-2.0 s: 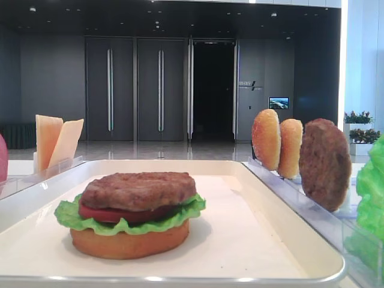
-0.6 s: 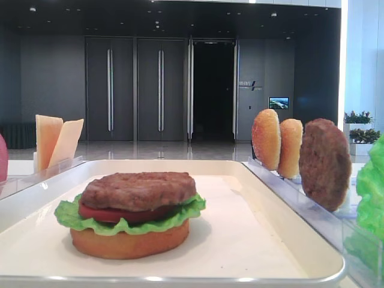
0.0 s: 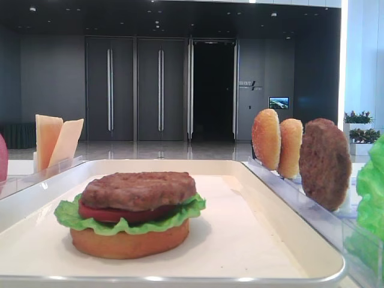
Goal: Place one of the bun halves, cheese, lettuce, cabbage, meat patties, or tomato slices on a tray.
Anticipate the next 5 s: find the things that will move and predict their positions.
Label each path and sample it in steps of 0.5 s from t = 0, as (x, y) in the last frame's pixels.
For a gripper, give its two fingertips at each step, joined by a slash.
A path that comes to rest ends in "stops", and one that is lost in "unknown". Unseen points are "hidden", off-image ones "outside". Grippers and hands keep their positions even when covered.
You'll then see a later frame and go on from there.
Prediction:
robot's left gripper: outside outside outside outside/(11, 70) outside/(18, 87) (18, 85)/(53, 85) (57, 98)/(92, 98) (65, 115)/(101, 114) (68, 126)/(102, 126) (68, 130)/(101, 129) (63, 132)/(96, 131)

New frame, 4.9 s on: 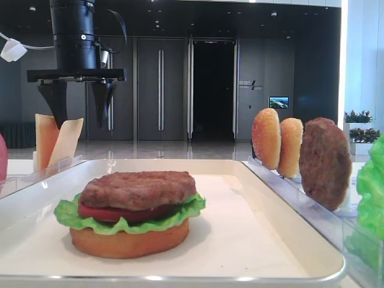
pale yellow cheese slice: (64, 147) (64, 147) (65, 149) (67, 147) (69, 145) (73, 132) (83, 105) (97, 86) (115, 77) (133, 68) (136, 96)
robot's left gripper: (65, 130)/(98, 130) (64, 136)/(91, 136) (74, 137)/(89, 136) (83, 136)/(86, 136) (84, 136)/(85, 136) (80, 111)/(82, 111) (89, 79)/(90, 79) (87, 56)/(88, 56) (110, 34)/(111, 34) (129, 42)/(130, 41) (125, 51)/(127, 49)

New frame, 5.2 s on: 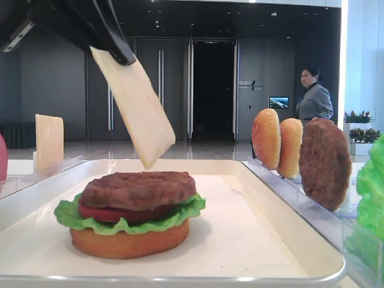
pale yellow cheese slice: (137, 106) (159, 119) (167, 132) (162, 143) (151, 148) (144, 153) (138, 157) (138, 174) stops
robot's left gripper: (125, 71)/(127, 69) (144, 81)/(146, 80) (155, 98)/(156, 96) (149, 106)/(151, 104) (136, 115)/(138, 114) (122, 128)/(124, 126) (114, 135)/(119, 130) (91, 151)/(138, 117) (59, 133)/(109, 104) outside/(26, 67) outside/(21, 56)

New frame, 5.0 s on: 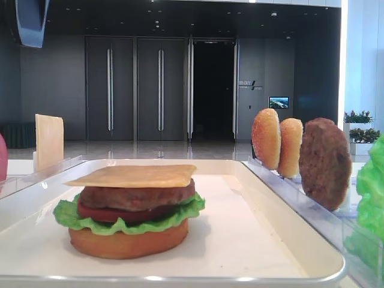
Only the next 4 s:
robot's left gripper: outside/(21, 56) outside outside outside stops

